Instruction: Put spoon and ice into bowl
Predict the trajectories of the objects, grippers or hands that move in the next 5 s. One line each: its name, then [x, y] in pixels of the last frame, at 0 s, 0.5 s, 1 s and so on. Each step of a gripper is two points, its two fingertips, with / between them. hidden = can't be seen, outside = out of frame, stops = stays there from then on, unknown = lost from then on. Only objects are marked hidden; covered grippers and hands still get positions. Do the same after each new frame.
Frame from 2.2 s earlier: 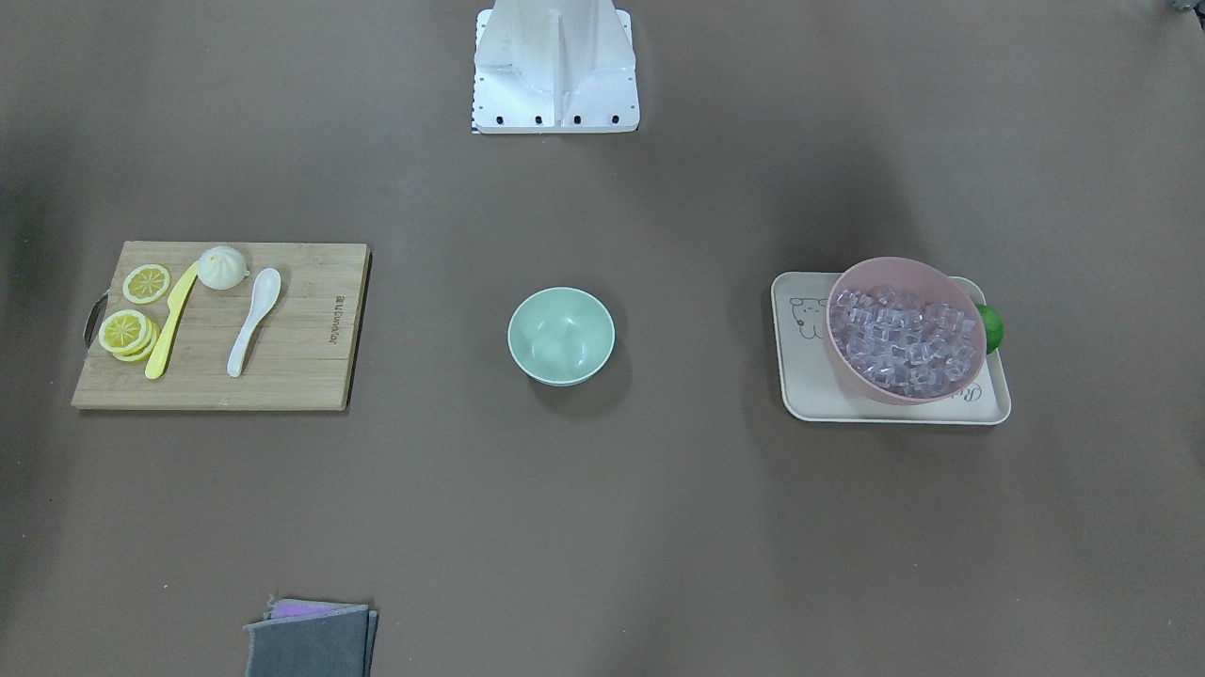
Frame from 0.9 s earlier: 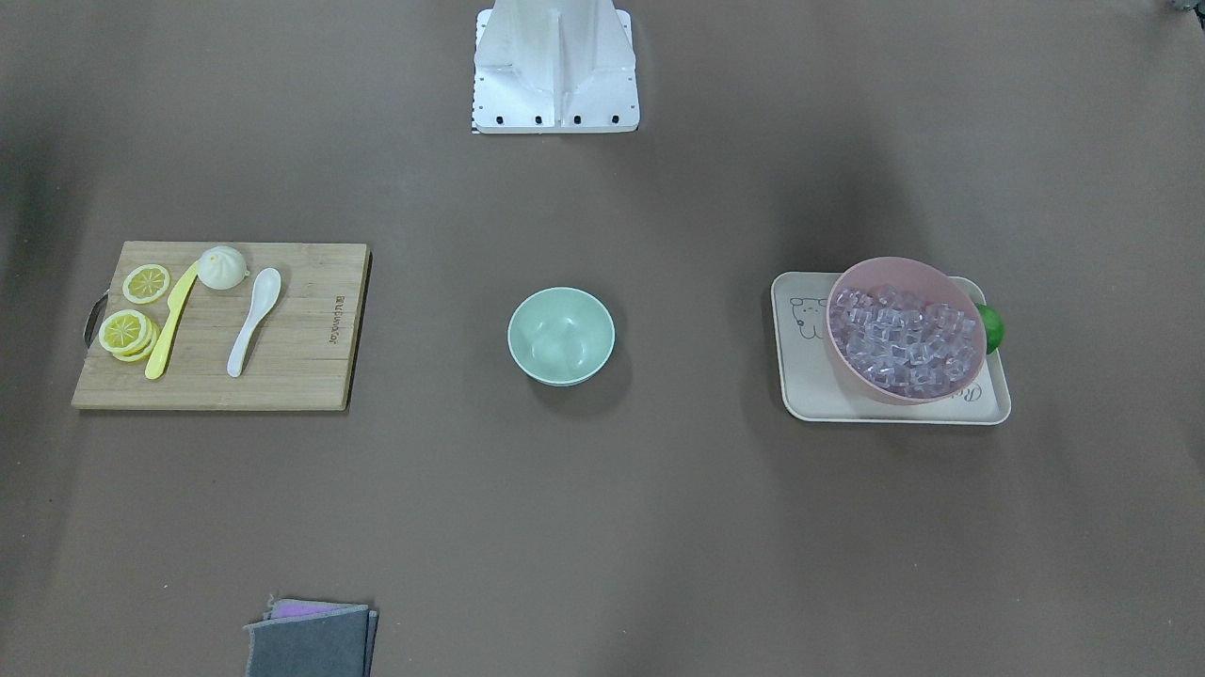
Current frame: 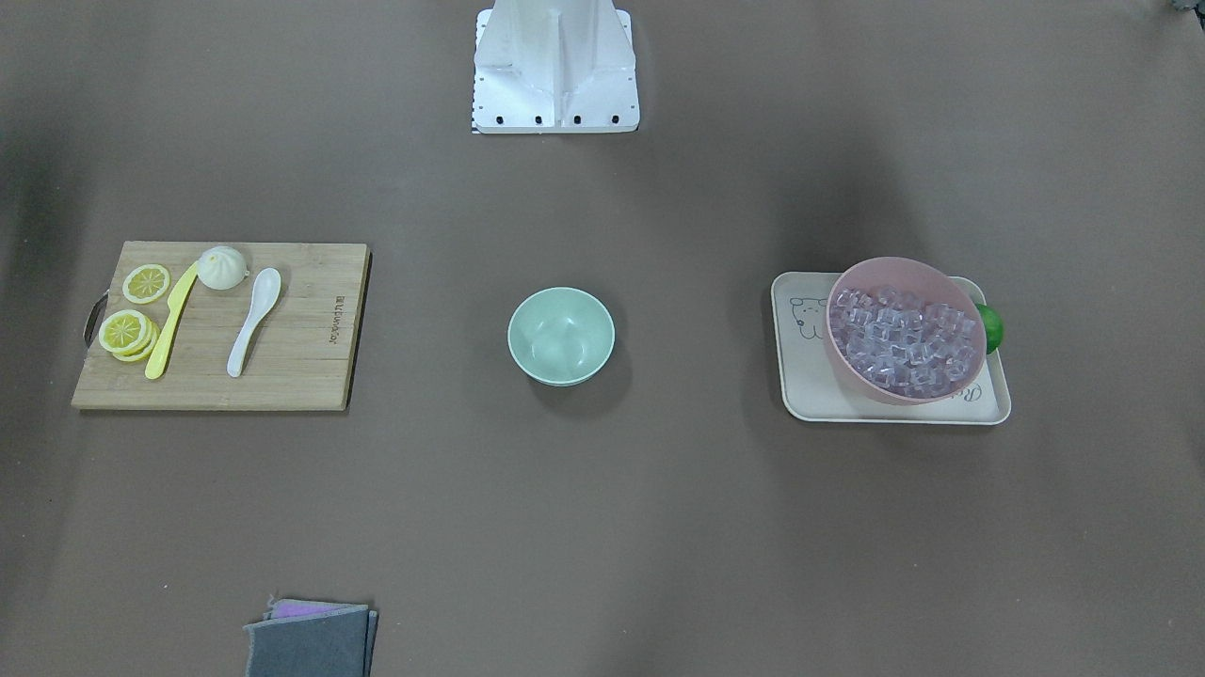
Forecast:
robot's left gripper: outside outside outside/[1150, 263] [1110, 287]/[1041, 292] [1026, 307]/[957, 315] [993, 315]/[924, 325] [991, 319]/[923, 330] [990, 319]/[922, 331] [988, 319]/[920, 330] stops
robot's right gripper: outside outside outside outside [1, 345]/outside [135, 361]/[63, 370] [236, 347]/[175, 349] [266, 337]/[210, 339] [273, 334]/[229, 335] [261, 334]/[249, 334] [268, 334]/[256, 334]

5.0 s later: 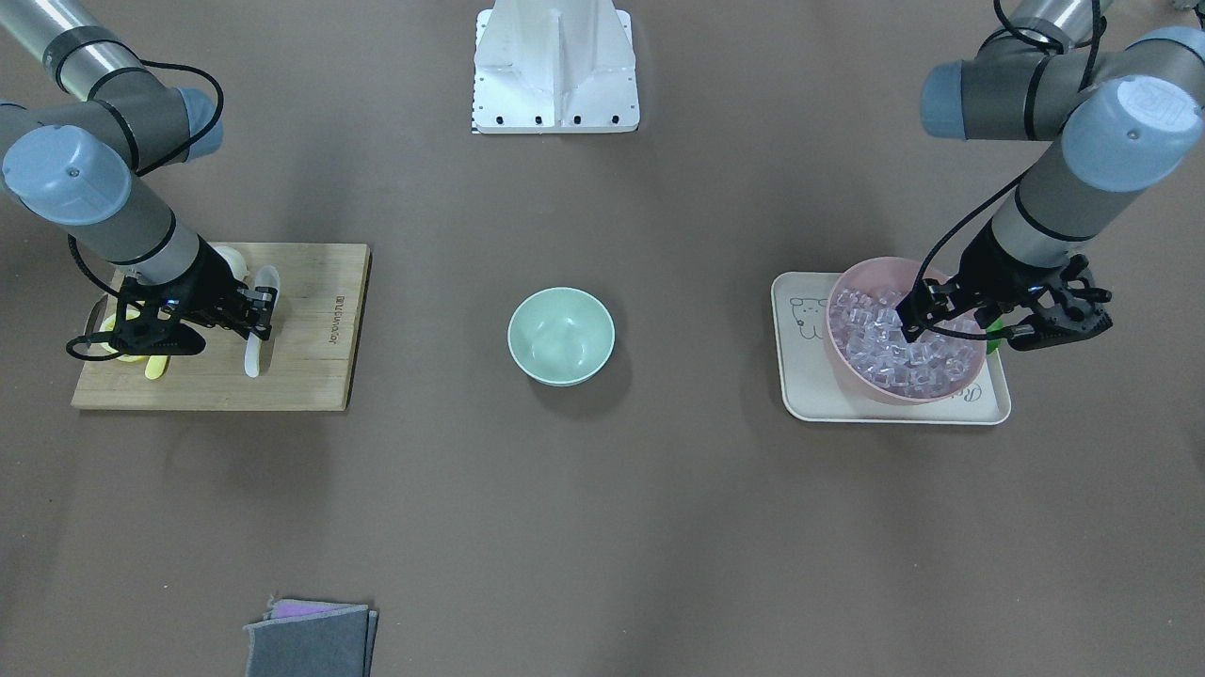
white spoon: [260, 316] [349, 317] [423, 317] [454, 314] [472, 316] [479, 322] [502, 335] [524, 345] [536, 348] [547, 351] [547, 352]
clear ice cube: [894, 344] [894, 344] [894, 344] [894, 344] [888, 342] [878, 337] [814, 326] [742, 315] [676, 309] [610, 302] [589, 309]
robot's left gripper: [978, 322]/[911, 334] [960, 332]/[895, 343] [947, 339]/[889, 349] [935, 345]/[899, 351] [923, 346]/[907, 349] [905, 339]/[889, 340] [845, 331]/[828, 331] [735, 306]/[718, 306] [671, 300]/[655, 299] [616, 298]/[600, 297] [596, 307]/[555, 304]
robot's right gripper: [271, 335]/[259, 335] [348, 345]/[336, 344] [442, 337]/[430, 335] [471, 333]/[459, 330] [473, 332]/[462, 330] [477, 340]/[466, 337] [496, 352]/[487, 347] [517, 368]/[508, 362] [535, 366]/[499, 346] [478, 346]/[421, 324] [376, 334]/[316, 315]

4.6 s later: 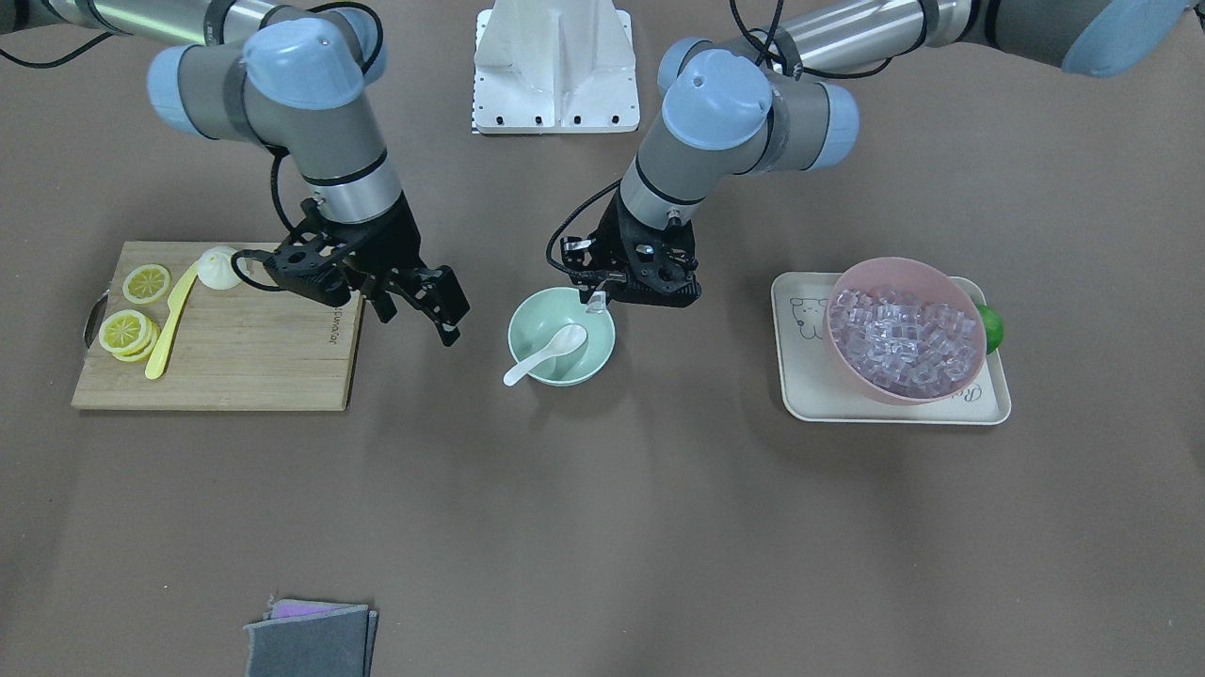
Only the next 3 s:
clear ice cube: [595, 301] [587, 312] [579, 323] [572, 333] stops
robot's left gripper: [605, 302]/[588, 300] [605, 308]/[550, 303] [736, 336]/[671, 327] [958, 338]/[887, 322] [1166, 296]/[1087, 275] outside/[1157, 234] outside/[1193, 222]
robot's right gripper: [454, 343]/[396, 321] [353, 330]/[293, 312] [248, 329]/[181, 316] [105, 336]/[25, 334] outside outside outside

